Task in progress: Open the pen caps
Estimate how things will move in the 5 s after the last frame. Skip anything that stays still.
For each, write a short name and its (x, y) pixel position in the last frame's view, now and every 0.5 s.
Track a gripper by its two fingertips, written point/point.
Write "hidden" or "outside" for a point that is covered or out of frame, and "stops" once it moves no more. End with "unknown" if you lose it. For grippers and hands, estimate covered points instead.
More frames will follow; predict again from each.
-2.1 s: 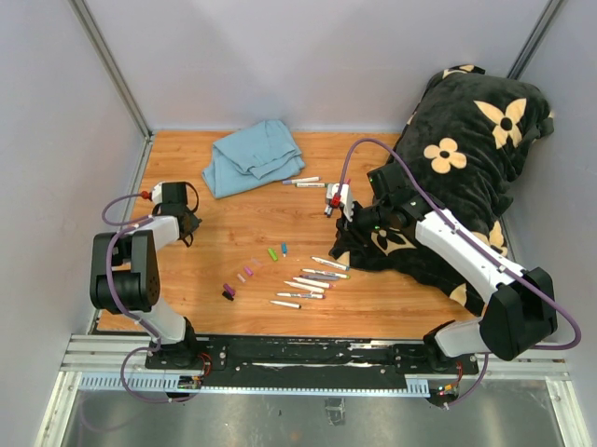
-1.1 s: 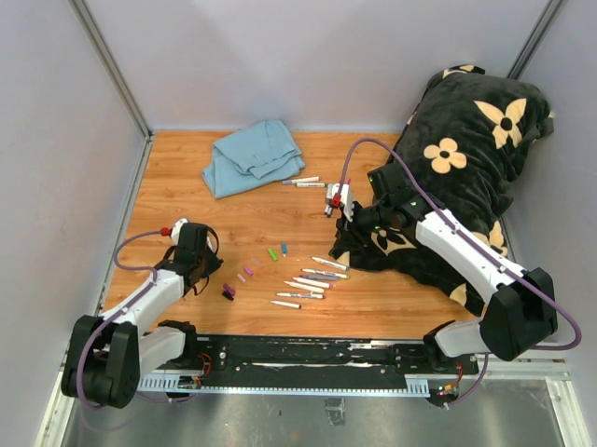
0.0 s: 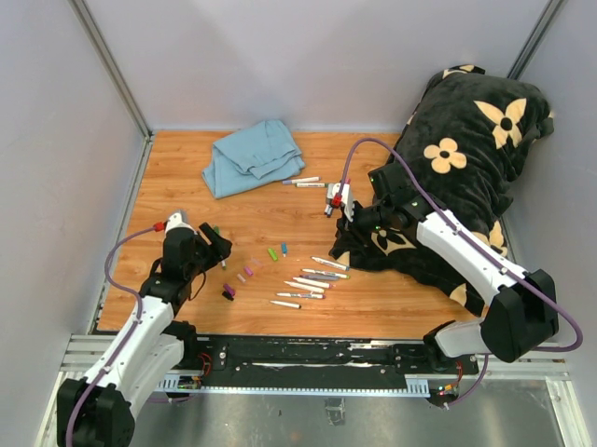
white marker body with green end: (220, 252) (220, 252) (220, 252) (220, 252) (220, 252) (223, 245) (244, 236) (285, 243) (306, 240) (313, 239) (316, 240)
dark green pen cap: (216, 232) hidden hidden hidden hidden hidden hidden (280, 214) (298, 211) (304, 211) (305, 217)
robot's left gripper: (211, 252)/(229, 242) (204, 235)/(229, 220) (202, 240)/(219, 231) (210, 241)/(217, 238) (212, 248)/(219, 245) (216, 245)/(218, 245) (241, 215)/(243, 215) (285, 230)/(286, 231) (302, 227)/(303, 227) (313, 227)/(314, 228) (298, 221)/(315, 232)
robot's right gripper: (334, 245)/(336, 236) (334, 245)/(336, 236) (334, 245)/(336, 236) (334, 245)/(336, 236) (334, 245)/(336, 236) (334, 245)/(335, 237) (332, 253)/(333, 236) (323, 257)/(327, 234) (312, 253)/(317, 237) (308, 249)/(310, 244) (313, 253)/(313, 251)

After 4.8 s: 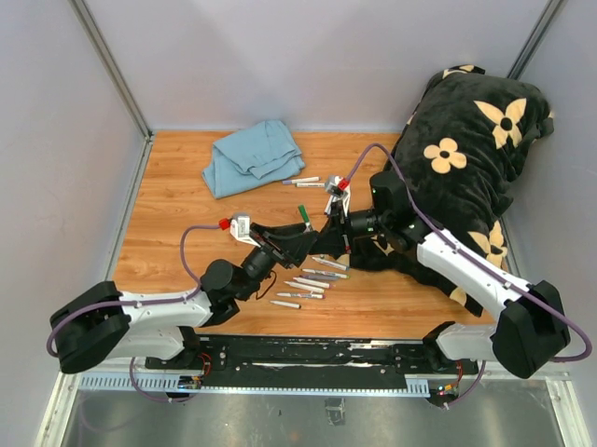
white marker body with green end: (313, 239) (323, 242) (324, 240) (325, 239) (318, 239) (314, 238) (318, 234) (315, 223) (301, 203) (294, 206) (291, 214)
dark green pen cap: (303, 213) (309, 226) (311, 226) hidden hidden hidden hidden (255, 214) (262, 201) stops
robot's left gripper: (307, 224)/(318, 231) (282, 210)/(303, 220) (297, 221)/(310, 219) (313, 220)/(315, 219) (277, 184)/(279, 183) (260, 186)/(261, 185) (253, 220)/(254, 219) (255, 206)/(256, 205) (262, 198)/(263, 197) (261, 197)/(262, 196) (257, 198)/(262, 192)
robot's right gripper: (309, 250)/(309, 248) (321, 253)/(321, 250) (326, 252)/(326, 249) (326, 252)/(326, 249) (321, 251)/(321, 248) (321, 253)/(321, 250) (327, 248)/(327, 245) (326, 238)/(327, 236) (311, 218)/(312, 216) (301, 219)/(302, 218) (298, 222)/(302, 217)

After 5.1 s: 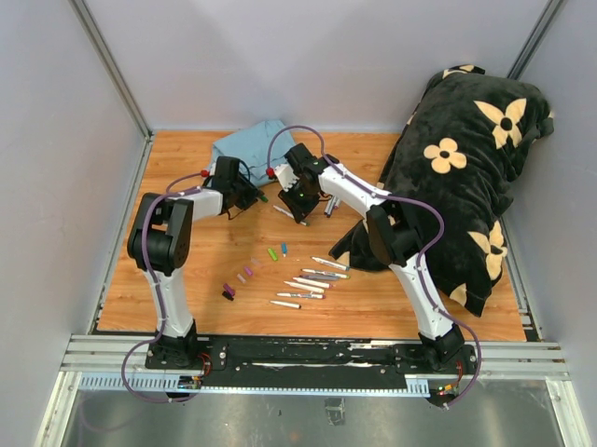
robot's left gripper: (256, 199)/(261, 192) (246, 194)/(253, 188) (252, 205)/(263, 201) (228, 196)/(254, 200) (216, 204)/(245, 208) stops
robot's right gripper: (298, 222)/(302, 217) (296, 220)/(304, 209) (315, 211)/(324, 191) (318, 211)/(328, 191) (325, 203)/(340, 185) (325, 204)/(343, 190) (327, 194)/(344, 182) (334, 189)/(341, 186) (339, 194)/(346, 191) (341, 198)/(347, 196) (347, 202)/(355, 200)

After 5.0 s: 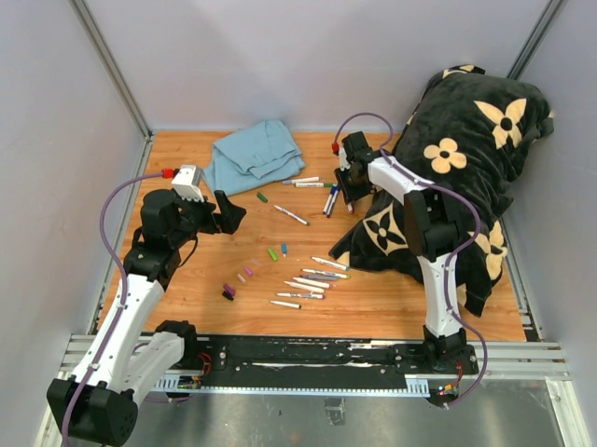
white marker body with pink end: (347, 199) (349, 200) (350, 186) (331, 190) (321, 194) (320, 201) (318, 207) (316, 212) (312, 213) (315, 217) (318, 219)
pink pen cap: hidden (340, 185) (342, 169) (320, 171) (309, 173) (308, 181) (307, 189) (304, 193) hidden hidden hidden
robot's left gripper: (216, 206)/(245, 209) (216, 206)/(245, 209) (219, 204)/(247, 209) (270, 206)/(283, 208) (295, 175)/(304, 180) (300, 174)/(307, 177) (306, 175)/(306, 175) (310, 182)/(310, 183) (275, 138)/(276, 139) (237, 157)/(238, 157) (244, 205)/(246, 204)
robot's right gripper: (348, 202)/(355, 200) (349, 202)/(352, 201) (349, 187)/(352, 186) (329, 191)/(331, 190) (320, 196)/(320, 195) (314, 201)/(314, 200) (312, 205)/(312, 203) (304, 218)/(305, 212) (302, 217)/(302, 215) (307, 224)/(307, 222) (312, 225)/(313, 223)

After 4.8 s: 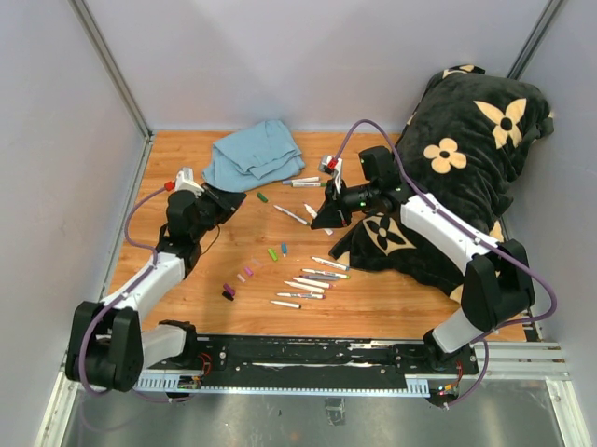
white marker body with pink end: (318, 219) (319, 219) (319, 219) (319, 219) (319, 219) (319, 219) (321, 218) (315, 215) (299, 211) (284, 217) (284, 222)
pink pen cap: hidden (243, 210) (244, 207) (251, 204) (257, 202) stops
robot's left gripper: (242, 195)/(243, 193) (243, 208)/(244, 207) (241, 204)/(243, 202) (249, 201)/(251, 199) (255, 203)/(259, 198) (250, 201)/(255, 196) (240, 179)/(258, 168) (206, 184)/(237, 185) (187, 202)/(221, 202) stops
robot's right gripper: (311, 225)/(312, 223) (313, 224)/(313, 222) (313, 224)/(313, 222) (313, 224)/(313, 222) (313, 225)/(313, 223) (313, 224)/(313, 222) (314, 225)/(315, 223) (313, 218)/(314, 215) (295, 213)/(296, 210) (283, 224)/(285, 221) (285, 226)/(288, 221)

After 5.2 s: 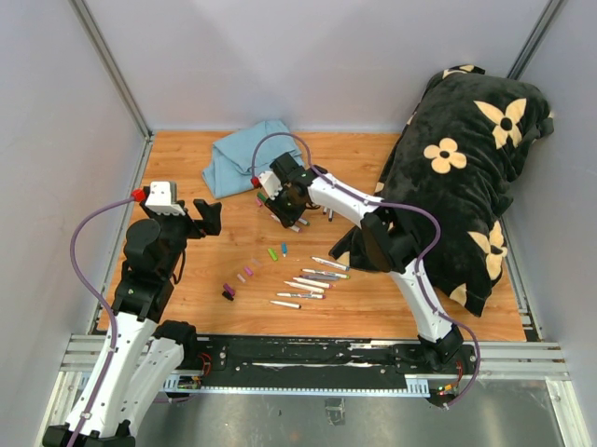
robot's right gripper: (285, 226)/(289, 220) (294, 202)/(300, 190) (305, 209)/(311, 197) (320, 204)/(330, 196) (329, 204)/(338, 200) (331, 205)/(338, 203) (335, 204)/(342, 202) (337, 203)/(344, 201) stops

